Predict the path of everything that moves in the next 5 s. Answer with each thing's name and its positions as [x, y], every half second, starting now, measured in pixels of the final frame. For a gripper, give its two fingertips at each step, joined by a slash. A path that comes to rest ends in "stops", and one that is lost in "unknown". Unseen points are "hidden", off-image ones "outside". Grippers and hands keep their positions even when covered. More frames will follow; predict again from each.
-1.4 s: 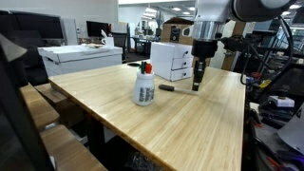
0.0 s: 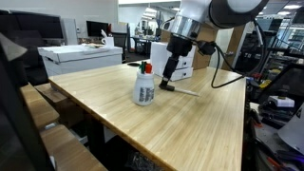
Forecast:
spatula with dark head and pale handle: [179, 90] [179, 91] [179, 91] [179, 91] [179, 91] [179, 91] [178, 91] [175, 89] [167, 83] [161, 72] [156, 53]
gripper: [167, 80]/[163, 87] [164, 77]/[160, 84] [163, 80]/[161, 87] [161, 83]/[159, 87] [160, 81]/[157, 88] [158, 85]/[157, 89] [157, 88]/[157, 88] [153, 84]/[153, 84] [147, 68]/[147, 68] [145, 54]/[145, 54] [141, 29]/[141, 29]

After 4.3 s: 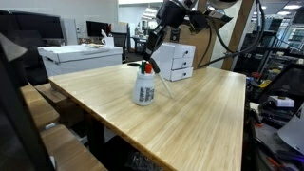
spatula with dark head and pale handle: [161, 78] [159, 60] [151, 37] [145, 29] [145, 32] [145, 38] [144, 43] [144, 49] [145, 58] [146, 68] [146, 69]
gripper: [145, 60]/[145, 60] [144, 41]/[144, 41] [136, 10]/[136, 10] outside [133, 1]/[133, 1] [133, 4]/[133, 4] [133, 12]/[133, 12] [131, 20]/[131, 20] [134, 29]/[133, 29] [140, 43]/[140, 43] [140, 43]/[140, 42]

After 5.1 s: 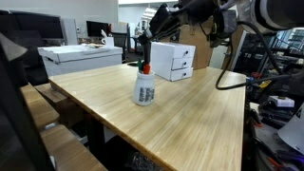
spatula with dark head and pale handle: [146, 69] [149, 71] [151, 73] [151, 74] [151, 74] [151, 74] [150, 76] stops
gripper: [140, 43]/[140, 42] [140, 44]/[139, 43] [146, 52]/[139, 46] [155, 62]/[145, 57] [166, 72]/[159, 75] [168, 58]/[164, 61] [168, 45]/[166, 45] [181, 33]/[182, 39] [195, 29]/[192, 34] [195, 29]/[190, 29] [194, 29]/[189, 27]

